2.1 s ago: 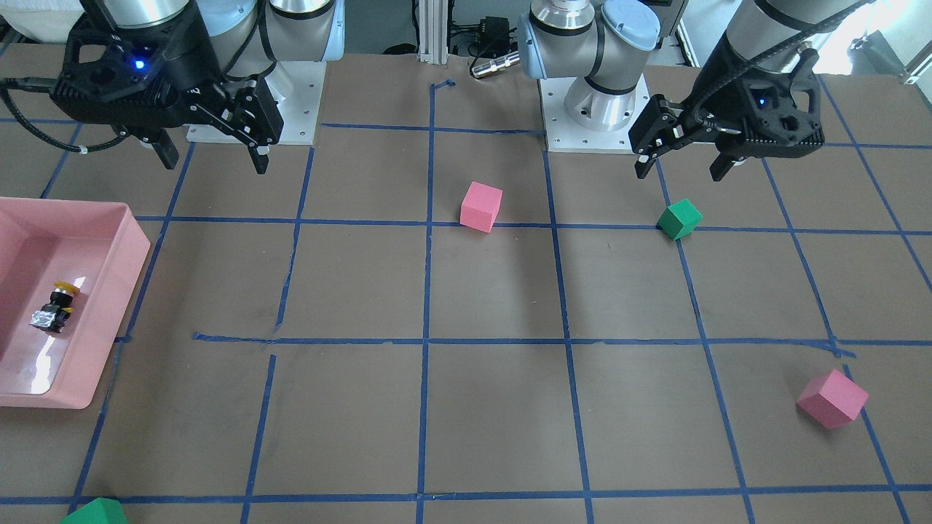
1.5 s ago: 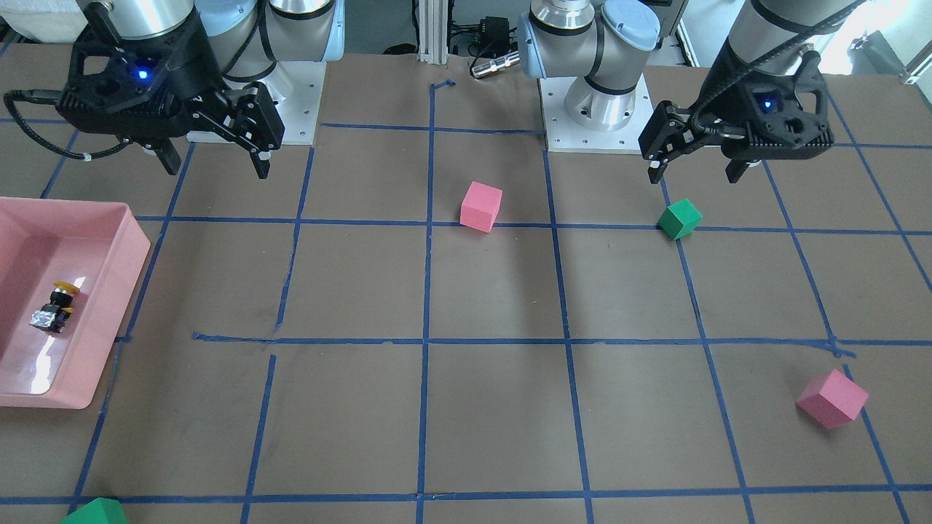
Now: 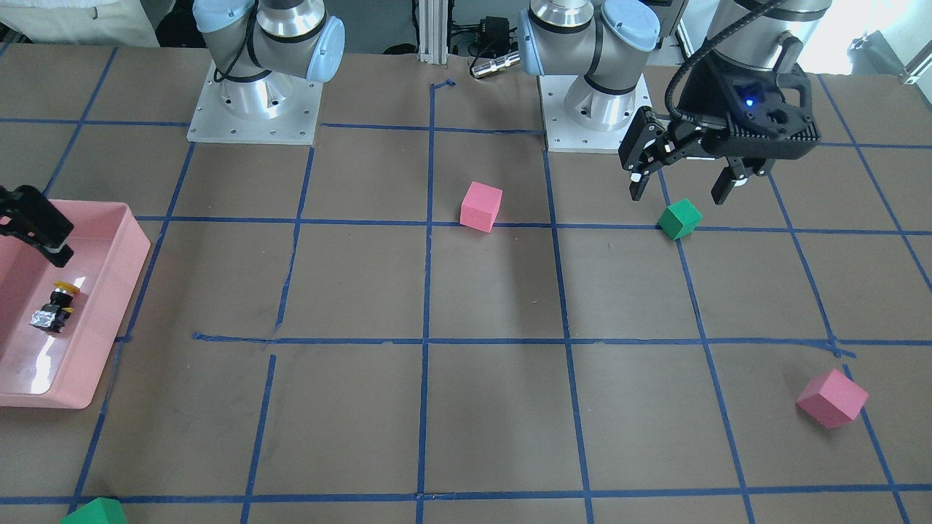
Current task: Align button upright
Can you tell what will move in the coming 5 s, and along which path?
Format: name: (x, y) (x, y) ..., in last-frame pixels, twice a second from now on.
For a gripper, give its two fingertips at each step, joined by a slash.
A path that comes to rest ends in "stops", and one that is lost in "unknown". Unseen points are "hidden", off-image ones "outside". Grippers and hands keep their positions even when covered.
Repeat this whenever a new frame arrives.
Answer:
robot's left gripper: (712, 199)/(636, 197) (713, 198)/(638, 195) (713, 196)/(638, 194) (710, 192)/(636, 190) (699, 176)/(628, 173) (704, 182)/(631, 180) stops
robot's right gripper: (67, 258)/outside (1, 292)/outside (20, 307)/outside (32, 310)/outside (39, 313)/outside (52, 316)/outside (61, 321)/(9, 313) (65, 325)/(12, 318) (70, 322)/(18, 316) (80, 319)/(29, 313) (78, 320)/(30, 314)

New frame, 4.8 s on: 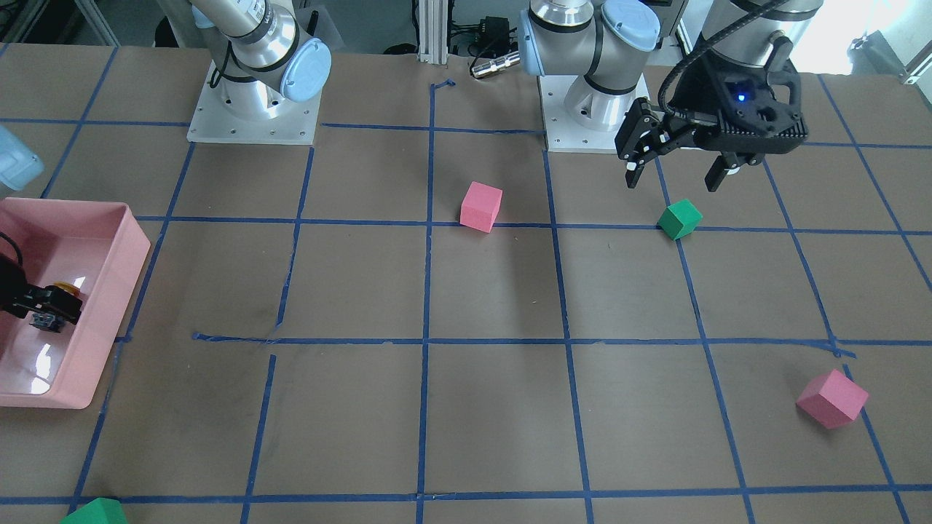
yellow-capped black push button: (54, 307) (54, 307) (42, 301) (28, 295) (42, 290) (93, 287) (144, 284) hidden hidden hidden hidden
robot's right gripper: (79, 320)/(29, 313) (76, 319)/(39, 315) (66, 320)/(44, 317) (54, 319)/(30, 317) (17, 298)/outside (16, 286)/outside (167, 290)/(135, 289) (363, 293)/(335, 293) (423, 316)/(397, 316) (447, 326)/(423, 327) (458, 333)/(435, 335)

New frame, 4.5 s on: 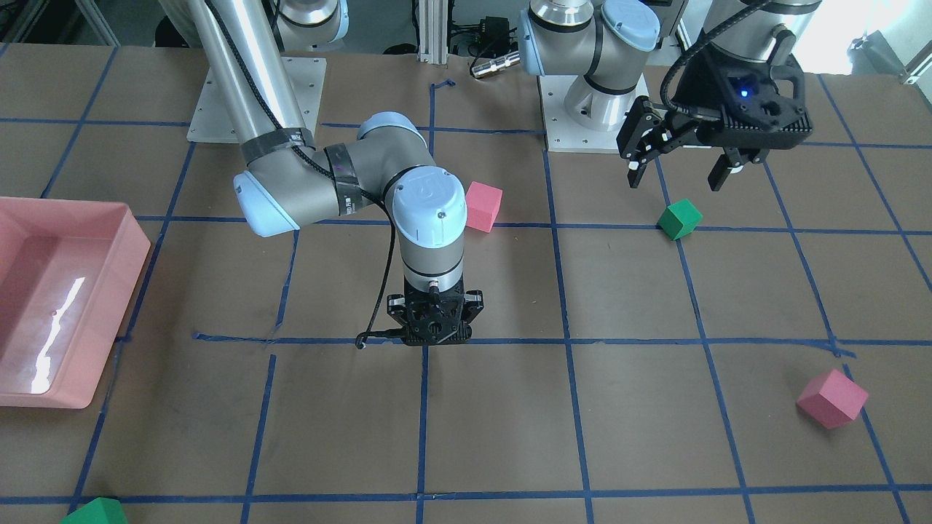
robot's left gripper: (708, 186)/(634, 184) (708, 187)/(634, 185) (709, 187)/(635, 185) (713, 193)/(638, 191) (711, 203)/(636, 201) (712, 204)/(637, 202) (716, 208)/(641, 207) (714, 221)/(638, 219) (682, 253)/(612, 251) (606, 271)/(539, 269) (564, 278)/(501, 281)
robot's right gripper: (448, 327)/(425, 329) (458, 334)/(435, 335) (455, 332)/(433, 334) (453, 331)/(431, 333) (452, 330)/(430, 332) (458, 327)/(423, 330) (449, 308)/(392, 313) (344, 247)/(277, 251) (316, 190)/(243, 194) stops

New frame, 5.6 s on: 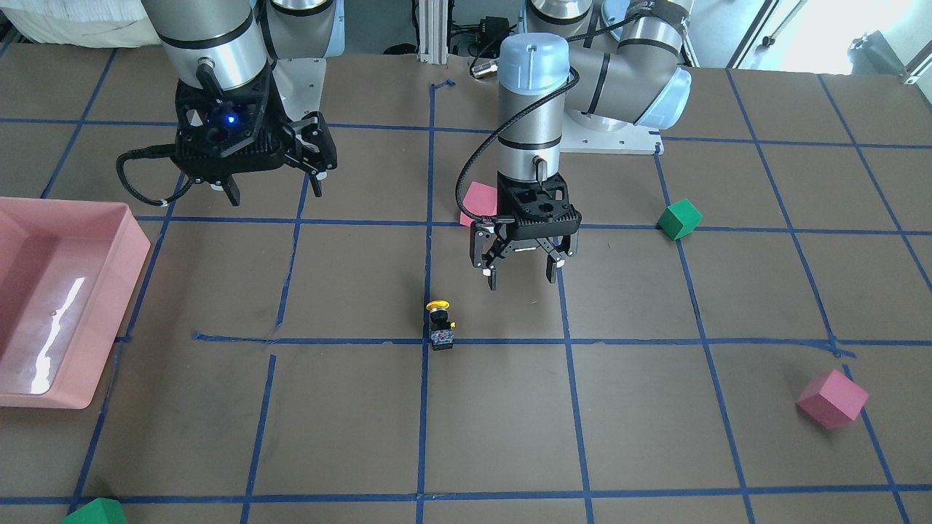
yellow-capped black push button: (440, 325) (440, 325) (440, 325) (440, 325) (440, 325) (440, 325) (447, 323) (456, 322) (465, 321) (449, 319) (429, 320)
robot's left gripper: (546, 281)/(492, 287) (506, 294)/(455, 297) (482, 304)/(437, 309) (460, 312)/(417, 316) (458, 316)/(416, 319) (454, 320)/(421, 322) (446, 321)/(427, 322) (464, 334)/(444, 336) (474, 318)/(455, 323) (446, 294)/(431, 305) (426, 314)/(415, 330)
robot's right gripper: (316, 192)/(242, 200) (316, 192)/(241, 200) (304, 195)/(229, 202) (287, 199)/(211, 204) stops

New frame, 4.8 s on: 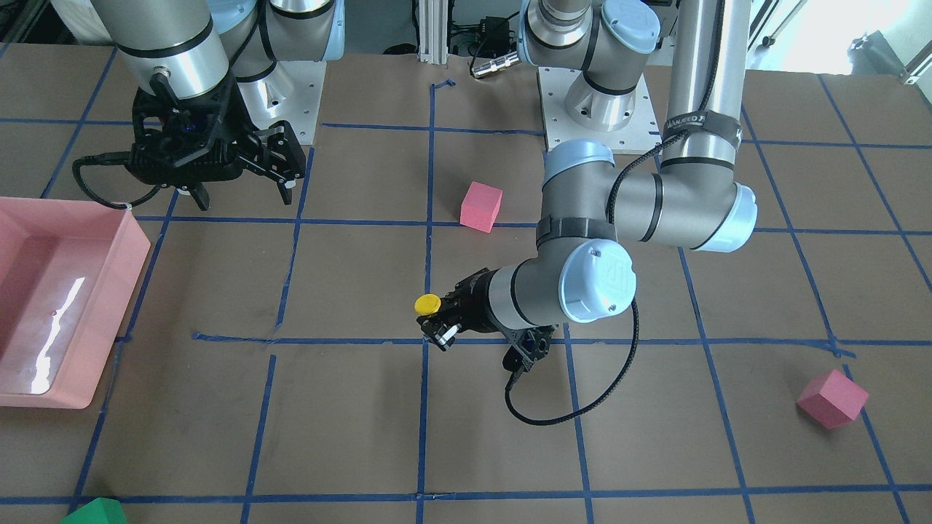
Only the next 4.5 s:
robot's left gripper: (433, 306)/(421, 321) (420, 313)/(411, 330) (423, 308)/(413, 323) (425, 313)/(415, 328) (432, 309)/(413, 335) (464, 311)/(431, 350) (531, 291)/(490, 323) (599, 226)/(541, 236) (659, 202)/(587, 200) (686, 195)/(612, 197)

